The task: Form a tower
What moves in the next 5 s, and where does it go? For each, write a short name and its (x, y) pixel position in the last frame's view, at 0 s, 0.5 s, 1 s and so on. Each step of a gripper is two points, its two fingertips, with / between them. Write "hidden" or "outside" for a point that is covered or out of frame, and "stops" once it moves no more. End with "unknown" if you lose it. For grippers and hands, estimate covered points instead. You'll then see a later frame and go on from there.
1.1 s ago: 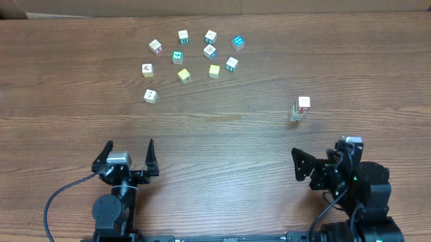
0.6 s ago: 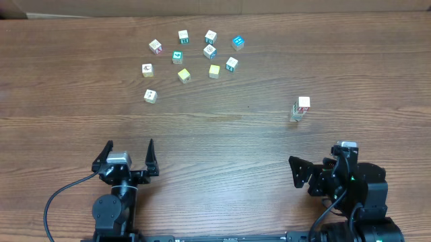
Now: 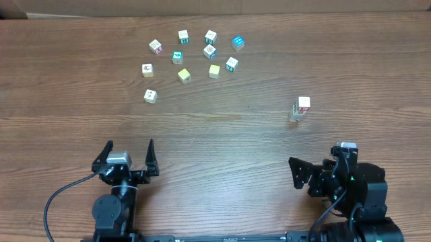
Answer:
robot's right gripper: (292, 161)/(322, 161) (292, 161)/(322, 161) (292, 161)/(322, 161) (292, 161)/(322, 161) (292, 161)/(322, 161) (293, 160)/(324, 161) (295, 160)/(326, 160) (305, 137)/(341, 133) (309, 125)/(349, 114) (303, 136)/(343, 123) (297, 140)/(333, 131)

